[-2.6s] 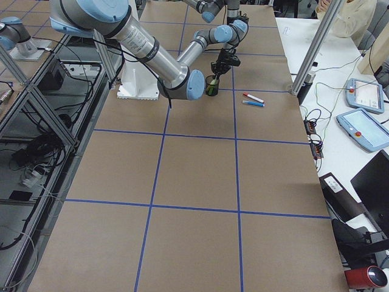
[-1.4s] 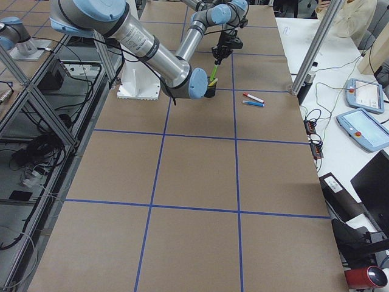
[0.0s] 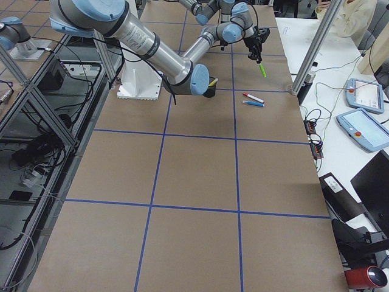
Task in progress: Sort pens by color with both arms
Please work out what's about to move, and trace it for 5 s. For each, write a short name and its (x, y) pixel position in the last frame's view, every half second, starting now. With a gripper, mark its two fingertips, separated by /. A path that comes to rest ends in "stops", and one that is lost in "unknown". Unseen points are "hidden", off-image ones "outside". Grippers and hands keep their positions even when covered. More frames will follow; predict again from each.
green marker pen: (262, 69) (255, 77) (249, 85) (244, 91) stops
robot's left gripper: (226, 46)/(222, 50) (225, 46)/(221, 50) (224, 46)/(221, 50) (225, 46)/(222, 50) (224, 44)/(224, 48) (221, 52)/(222, 55) (221, 57)/(220, 62) (223, 64)/(221, 71) (221, 72)/(219, 80) (221, 75)/(219, 82) (220, 75)/(219, 81)
robot's right gripper: (260, 62)/(259, 63) (253, 72)/(252, 73) (250, 75)/(249, 76) (249, 70)/(247, 78) (247, 72)/(245, 82) (250, 81)/(248, 93) (254, 85)/(253, 98) stops

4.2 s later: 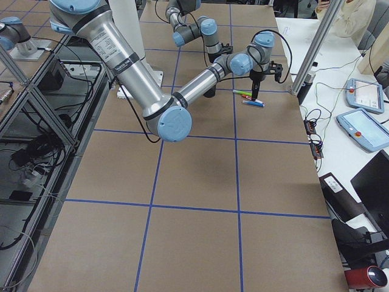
robot's left gripper: (221, 74)/(219, 81) (220, 75)/(219, 81) (220, 76)/(219, 81) (220, 76)/(219, 81) (220, 76)/(219, 81) (220, 76)/(218, 81) (218, 78)/(217, 82) (218, 79)/(217, 82) (217, 78)/(216, 80) (220, 71)/(219, 73) (233, 58)/(232, 60)

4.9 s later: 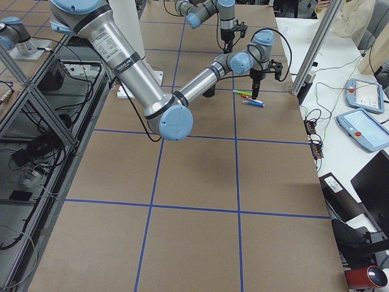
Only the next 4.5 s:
yellow marker pen: hidden (236, 69) (235, 76) (235, 82) stops
robot's left gripper: (230, 60)/(229, 61) (245, 63)/(245, 64) (247, 71)/(247, 73) (243, 79)/(243, 81) (244, 79)/(243, 82) (251, 61)/(251, 68) (252, 35)/(250, 40) (249, 11)/(246, 14) outside outside
robot's right gripper: (255, 86)/(254, 99) (255, 85)/(254, 98) (255, 83)/(254, 96) (255, 83)/(254, 96) (255, 83)/(254, 96) (256, 83)/(255, 96) (261, 89)/(262, 102) (272, 104)/(274, 119) (276, 123)/(276, 141) (263, 150)/(262, 170)

